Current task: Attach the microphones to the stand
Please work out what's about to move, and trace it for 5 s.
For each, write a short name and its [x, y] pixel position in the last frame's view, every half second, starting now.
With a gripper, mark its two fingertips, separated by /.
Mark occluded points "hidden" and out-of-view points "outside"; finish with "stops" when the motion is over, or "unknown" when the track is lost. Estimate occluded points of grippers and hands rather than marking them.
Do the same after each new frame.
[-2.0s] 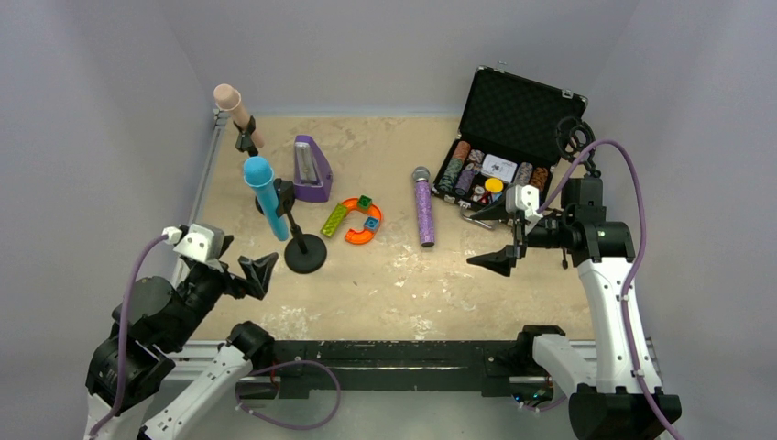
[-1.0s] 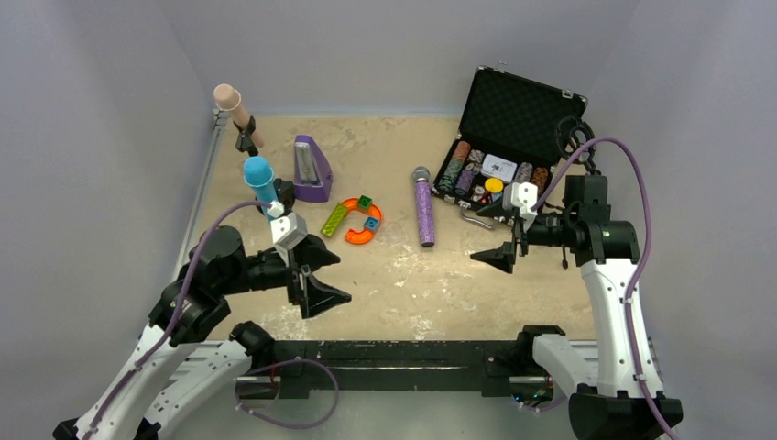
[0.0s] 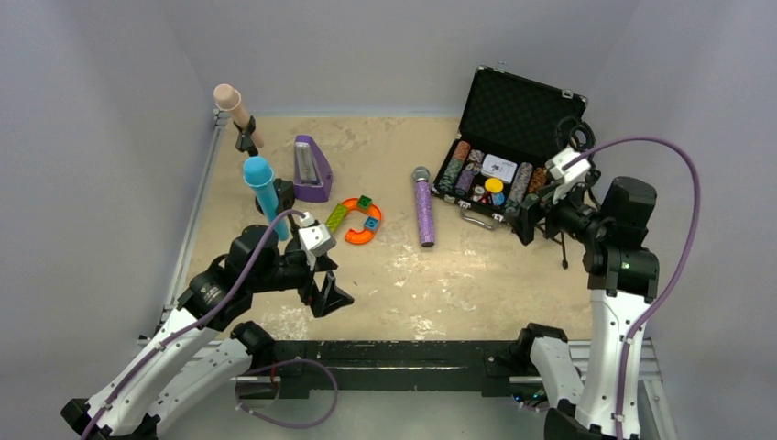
black tripod microphone stand: [566, 197] [566, 197] [566, 197] [566, 197] [560, 199] [545, 209] [485, 229] [461, 250] [436, 241] [446, 242] [456, 244]
robot's right gripper: [506, 214]/[539, 190] [571, 146]/[616, 139] [577, 160]/[618, 152] [573, 173]/[603, 164] [574, 175]/[588, 169] [551, 188]/[565, 179] [491, 219]/[498, 203] [459, 231]/[462, 215] [441, 219]/[443, 204] [450, 227]/[454, 211] [458, 232]/[470, 203]

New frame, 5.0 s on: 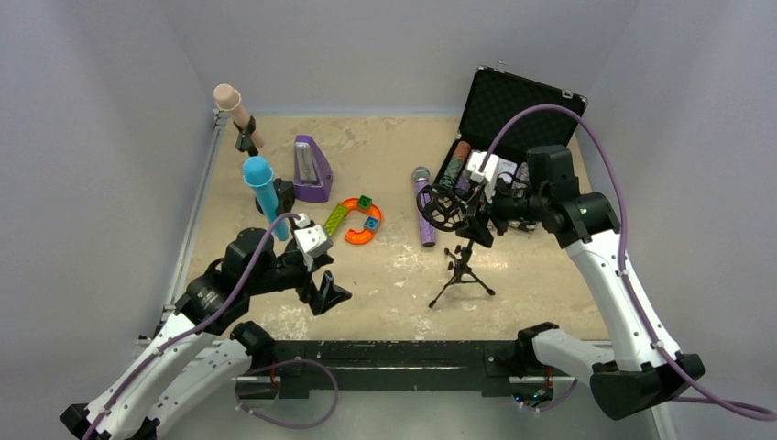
purple glitter microphone: [424, 207] [424, 207] [424, 207] [424, 207] [424, 207] [424, 207] [424, 207] [413, 216] [392, 236] [378, 251] [374, 261]
robot's left gripper: [334, 261]/[351, 293] [334, 260]/[351, 292] [337, 257]/[357, 283] [351, 255]/[375, 270] [363, 237]/[392, 245] [393, 217]/[422, 216] [409, 223]/[435, 221] [415, 234]/[434, 233] [395, 249]/[408, 250] [358, 288]/[371, 291] [355, 288]/[368, 293]
robot's right gripper: [457, 232]/[468, 204] [473, 238]/[490, 199] [490, 232]/[514, 194] [501, 220]/[530, 193] [498, 218]/[526, 194] stops

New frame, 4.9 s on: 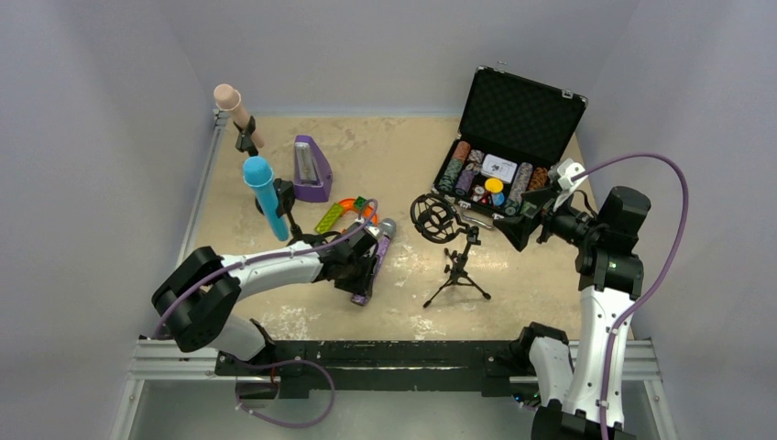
purple glitter microphone: [374, 261] [374, 261] [371, 274] [368, 268] [365, 253] [356, 238] [348, 222] [349, 205] [364, 174] [384, 152] [418, 133]
robot's left gripper: [355, 289]/[368, 293] [358, 281]/[370, 286] [356, 290]/[368, 296] [351, 281]/[362, 288] [341, 256]/[354, 264] [342, 257]/[355, 264] [326, 245]/[340, 252] [315, 203]/[330, 211] [332, 178]/[348, 187] [363, 155]/[378, 164] [391, 135]/[405, 143]
robot's right gripper: [495, 220]/[522, 194] [495, 220]/[522, 194] [495, 220]/[522, 194] [495, 220]/[522, 194] [494, 220]/[520, 194] [494, 220]/[520, 194] [494, 220]/[520, 194] [495, 219]/[519, 192] [500, 203]/[526, 171] [498, 196]/[516, 161] [484, 190]/[488, 159]

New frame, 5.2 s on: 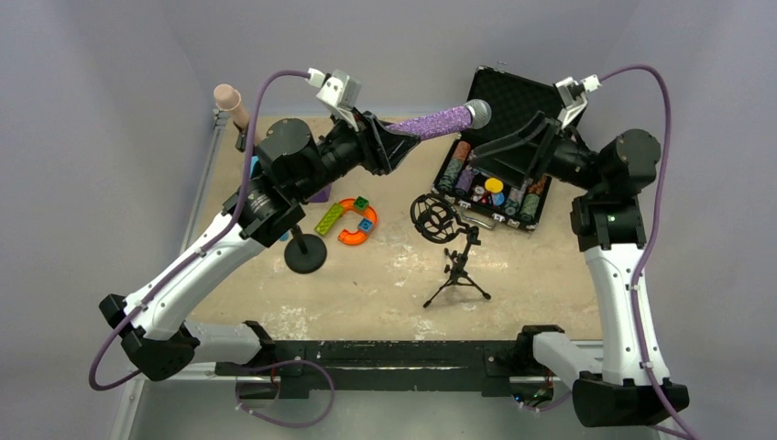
purple glitter microphone: [435, 124] [446, 121] [458, 120] [468, 128] [478, 136] [481, 154] [478, 169] [481, 177] [487, 182] [491, 185] [483, 185]
robot's left gripper: [404, 127]/[418, 135] [428, 123]/[441, 130] [434, 128]/[446, 136] [435, 143]/[446, 153] [392, 162]/[412, 187] [392, 210]/[407, 226] [406, 220]/[415, 228] [408, 217]/[417, 224] [412, 211]/[422, 219] [418, 211]/[422, 214] [422, 211]/[426, 214]
robot's right gripper: [472, 159]/[475, 148] [457, 122]/[460, 143] [462, 108]/[459, 131] [467, 108]/[465, 118] [470, 123]/[474, 118] [470, 158]/[475, 145] [468, 168]/[473, 155] [474, 178]/[480, 163] [477, 183]/[483, 166] [480, 189]/[487, 171] [467, 190]/[473, 173]

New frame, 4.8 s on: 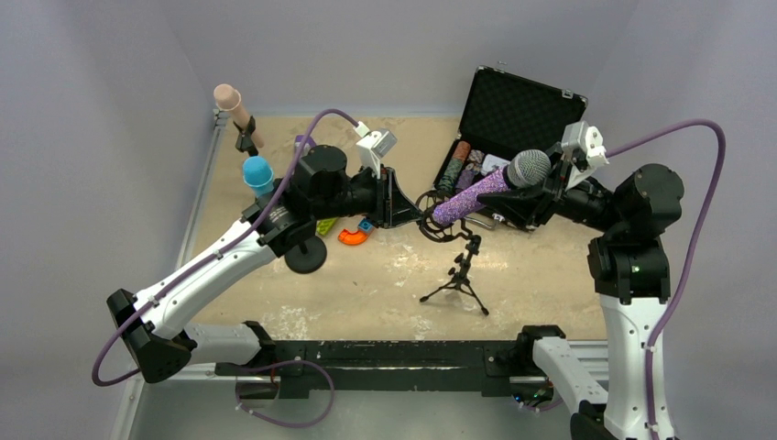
purple glitter microphone: [492, 188] [476, 183] [472, 188] [461, 186] [453, 186] [444, 188] [445, 195] [452, 199] [455, 199] stops
robot's left gripper: [418, 211]/[422, 214] [419, 209]/[424, 212] [416, 206]/[421, 208] [415, 204]/[419, 206] [412, 209]/[417, 212] [412, 214]/[417, 216] [423, 213]/[423, 213] [414, 216]/[424, 222] [423, 221]/[435, 224] [429, 218]/[437, 217] [439, 219]/[440, 219]
robot's right gripper: [480, 190]/[487, 172] [457, 189]/[463, 172] [453, 194]/[461, 175] [448, 194]/[456, 175] [458, 187]/[465, 174] [429, 204]/[435, 184] [430, 204]/[437, 186] [438, 205]/[445, 187] stops

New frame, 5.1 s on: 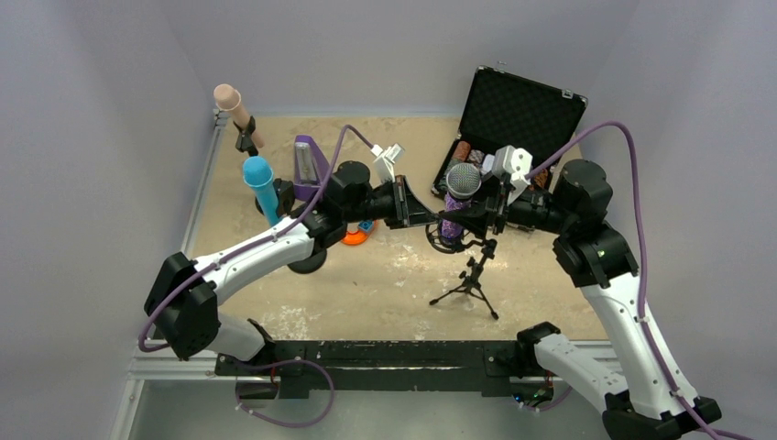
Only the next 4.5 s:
purple glitter microphone: [459, 202] [460, 181] [457, 179] [446, 176] [433, 173] [431, 171] [440, 161] [444, 177] [431, 175] [430, 174]
black tripod microphone stand: [464, 261] [453, 244] [447, 241] [445, 241] [443, 241] [442, 241] [442, 240] [437, 236] [433, 234] [432, 232]
robot's left gripper: [437, 218]/[437, 218] [434, 202]/[435, 203] [429, 198]/[430, 199] [423, 196]/[424, 197] [427, 198]/[427, 198] [426, 196]/[426, 196] [424, 194]/[425, 194] [424, 195]/[425, 196] [416, 194]/[417, 194] [417, 192]/[418, 192]
robot's right gripper: [444, 210]/[450, 191] [446, 190]/[452, 173] [442, 187]/[448, 170] [422, 185]/[428, 168] [418, 189]/[423, 171] [418, 180]/[426, 164] [424, 162]/[435, 152] [427, 185]/[436, 168] [406, 183]/[415, 167] [414, 181]/[422, 164]

